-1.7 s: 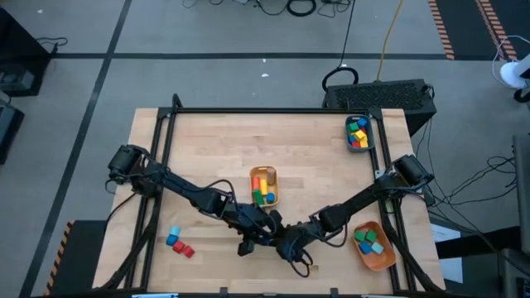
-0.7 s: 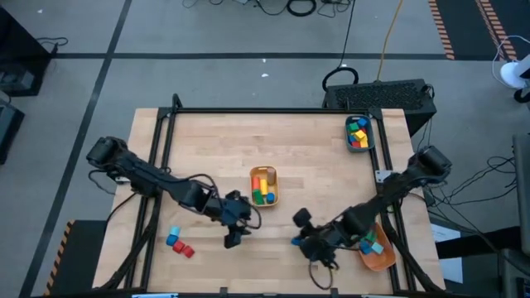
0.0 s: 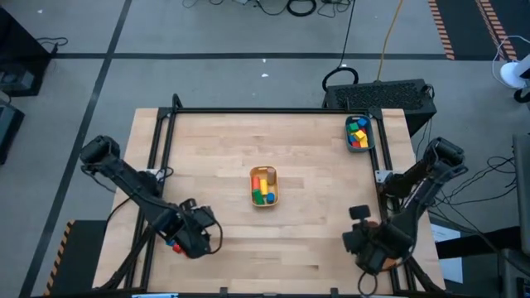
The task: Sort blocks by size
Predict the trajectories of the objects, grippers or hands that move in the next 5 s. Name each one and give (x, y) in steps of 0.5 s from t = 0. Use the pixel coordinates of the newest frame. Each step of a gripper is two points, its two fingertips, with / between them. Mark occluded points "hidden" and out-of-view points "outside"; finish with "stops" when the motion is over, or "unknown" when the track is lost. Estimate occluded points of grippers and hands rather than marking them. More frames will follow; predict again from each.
red cube: hidden hidden hidden hidden hidden hidden hidden (239, 247) (247, 244) (260, 241) (269, 238)
robot's left gripper: (208, 222)/(212, 235) (202, 227)/(206, 241) (199, 224)/(203, 238) (192, 232)/(196, 246) (193, 243)/(189, 257) (192, 244)/(186, 256) (195, 245)/(193, 253) (226, 246)/(224, 254) (252, 242)/(251, 249) (262, 240)/(261, 247) (269, 235)/(268, 243)
robot's right gripper: (353, 238)/(352, 234) (372, 235)/(372, 231) (366, 234)/(366, 225) (356, 233)/(357, 223) (348, 234)/(349, 223) (348, 234)/(349, 224) (340, 239)/(340, 228) (315, 245)/(313, 235) (287, 242)/(284, 235) (272, 243)/(268, 236) (269, 241)/(265, 234)

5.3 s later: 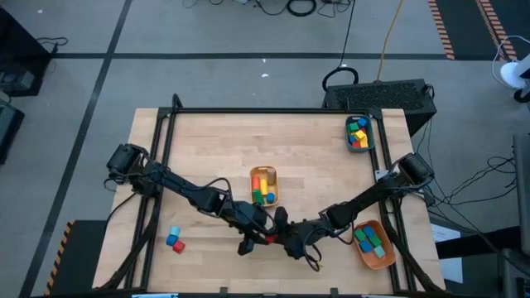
red cube: (270, 238) (270, 238) (284, 244) (305, 244) hidden hidden hidden hidden hidden hidden hidden
robot's left gripper: (270, 236)/(269, 243) (271, 232)/(269, 242) (265, 234)/(263, 246) (235, 239)/(236, 250) (215, 241)/(217, 254) (204, 234)/(207, 246) (200, 229)/(203, 242) (198, 229)/(201, 242) (185, 234)/(189, 247) (169, 246)/(180, 252) (172, 245)/(183, 251)
robot's right gripper: (268, 240)/(265, 235) (267, 241)/(266, 237) (278, 246)/(276, 242) (304, 245)/(302, 241) (329, 240)/(327, 236) (353, 240)/(352, 235) (372, 242)/(372, 236) (373, 241)/(374, 231) (361, 240)/(362, 231) (357, 237)/(358, 229) (357, 237)/(357, 228)

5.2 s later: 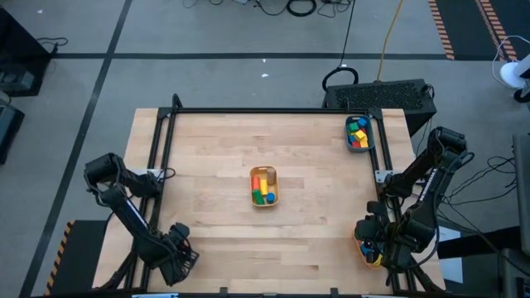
red cube: hidden hidden hidden (222, 245) (244, 242) (260, 241) (266, 243) (272, 244) (273, 245) (284, 247) (314, 246)
robot's left gripper: (175, 246)/(186, 252) (184, 242)/(189, 247) (195, 240)/(200, 246) (217, 245)/(220, 252) (245, 239)/(247, 247) (261, 240)/(262, 248) (267, 244)/(267, 251) (272, 240)/(272, 247) (272, 242)/(272, 249) (268, 239)/(268, 252) (231, 230)/(236, 244)
robot's right gripper: (357, 237)/(357, 228) (352, 235)/(353, 226) (338, 247)/(336, 237) (316, 244)/(314, 235) (286, 242)/(284, 234) (271, 245)/(268, 238) (269, 245)/(265, 239) (269, 247)/(265, 241) (268, 246)/(266, 243) (276, 251)/(274, 248) (320, 247)/(318, 242)

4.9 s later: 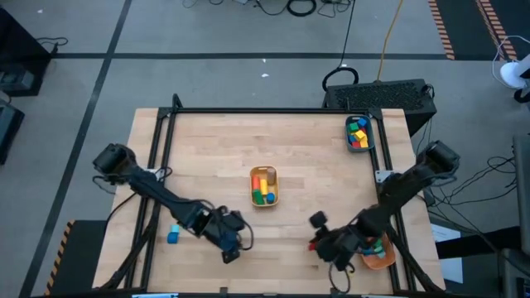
robot's left gripper: (241, 231)/(245, 246) (195, 216)/(204, 228) (191, 217)/(200, 230) (190, 218)/(198, 232) (174, 216)/(185, 226) (174, 218)/(180, 231) (173, 219)/(177, 233) (171, 219)/(171, 234) (174, 224)/(174, 232) (199, 230)/(199, 238) (230, 228)/(231, 234)
robot's right gripper: (310, 249)/(308, 245) (355, 246)/(355, 241) (366, 238)/(366, 231) (363, 240)/(364, 230) (351, 244)/(352, 235) (348, 243)/(348, 233) (348, 243)/(348, 234) (346, 243)/(346, 234) (342, 240)/(342, 231) (318, 238)/(318, 229) (292, 241)/(290, 234)

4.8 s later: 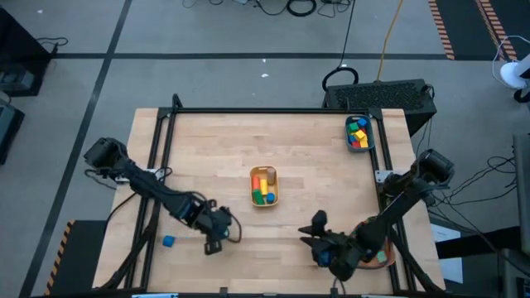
light blue cube: hidden hidden (257, 229) (263, 232) (264, 232) (267, 233) (282, 238) hidden hidden hidden hidden
robot's left gripper: (222, 230)/(222, 237) (246, 226)/(246, 233) (258, 228)/(257, 235) (264, 227)/(264, 233) (266, 226)/(265, 233) (266, 225)/(265, 232) (256, 230)/(255, 237) (258, 231)/(257, 239) (262, 218)/(262, 227) (263, 216)/(263, 226) (242, 217)/(244, 224)
robot's right gripper: (302, 237)/(300, 229) (276, 244)/(273, 238) (264, 237)/(262, 230) (262, 235)/(259, 228) (262, 236)/(259, 230) (261, 235)/(260, 232) (274, 240)/(273, 237) (315, 245)/(313, 242) (359, 240)/(359, 236) (372, 237)/(373, 231) (369, 237)/(371, 229)

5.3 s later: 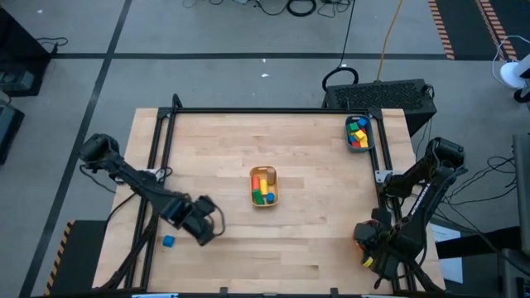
blue cube: (168, 241) (168, 241) hidden hidden hidden hidden hidden hidden (263, 248) (274, 250) (278, 251)
robot's left gripper: (205, 219)/(209, 226) (181, 227)/(192, 238) (164, 235)/(179, 243) (161, 238)/(176, 245) (165, 239)/(177, 245) (170, 240)/(178, 244) (197, 250)/(202, 255) (240, 248)/(242, 254) (263, 246)/(265, 253) (277, 248)/(278, 255) (281, 250)/(281, 258)
robot's right gripper: (364, 241)/(366, 234) (358, 245)/(359, 238) (355, 244)/(356, 238) (353, 243)/(354, 236) (351, 243)/(353, 237) (351, 243)/(353, 237) (326, 252)/(325, 245) (297, 254)/(295, 246) (280, 253)/(276, 242) (277, 257)/(273, 247) (279, 257)/(274, 247)

